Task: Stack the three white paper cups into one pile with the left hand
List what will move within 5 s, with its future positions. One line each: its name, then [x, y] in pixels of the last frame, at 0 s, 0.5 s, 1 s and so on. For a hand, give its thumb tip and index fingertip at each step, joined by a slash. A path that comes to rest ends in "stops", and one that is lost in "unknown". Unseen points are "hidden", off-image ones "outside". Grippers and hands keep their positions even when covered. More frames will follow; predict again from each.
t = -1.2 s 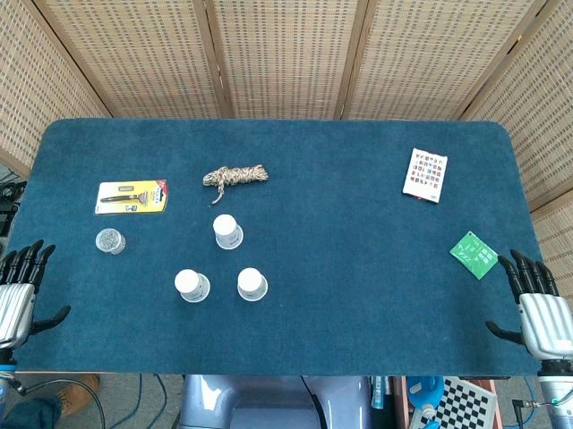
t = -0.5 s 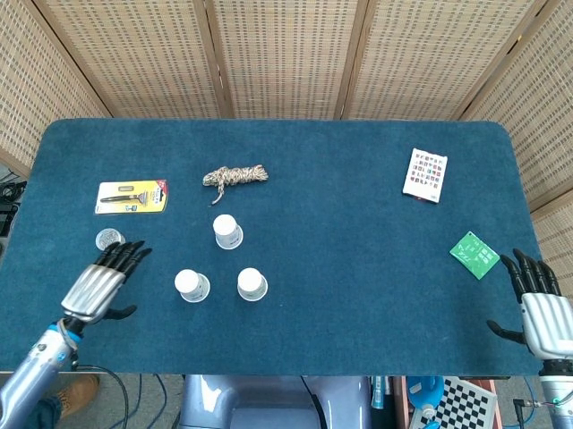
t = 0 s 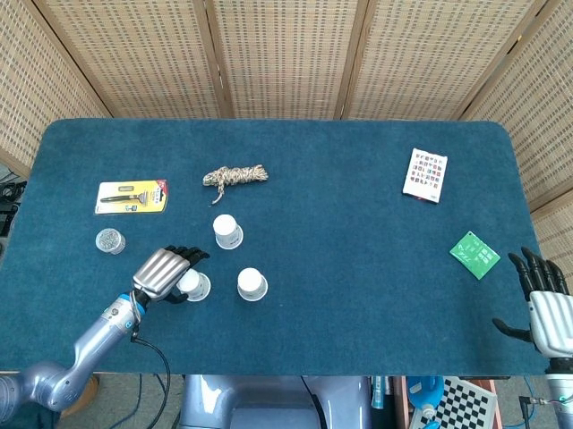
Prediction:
white paper cup: [193, 285] [194, 281] [192, 273] [210, 269] [235, 277] [246, 279] [252, 282] stops
left robot hand: [187, 296]/[209, 256] [189, 292]/[201, 265] [186, 286]/[196, 259] [204, 282]/[215, 254] [228, 289]/[242, 262] [238, 288]/[258, 251] [230, 270]/[256, 216] [214, 245]/[233, 190] [218, 248]/[237, 202] [222, 247]/[237, 212] [224, 242]/[235, 216]
right robot hand: [493, 320]/[509, 254] [494, 319]/[510, 253] [493, 318]/[509, 253] [493, 318]/[509, 252] [495, 317]/[510, 252] [496, 316]/[513, 251] [499, 315]/[517, 250] [499, 312]/[517, 247] [494, 312]/[507, 248] [490, 312]/[499, 249] [491, 312]/[500, 248]

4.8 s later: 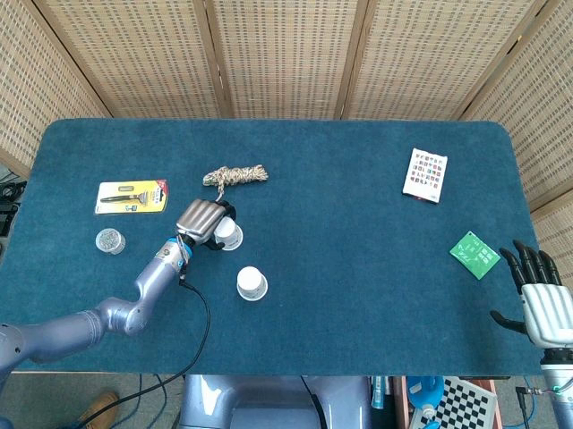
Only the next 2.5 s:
white paper cup: [228, 233] [229, 229] [234, 236] [241, 257] [248, 270] [251, 280]
left robot hand: [224, 244]/[235, 217] [225, 239]/[235, 214] [227, 246]/[239, 221] [232, 267]/[250, 241] [239, 280]/[260, 253] [237, 277]/[262, 233]

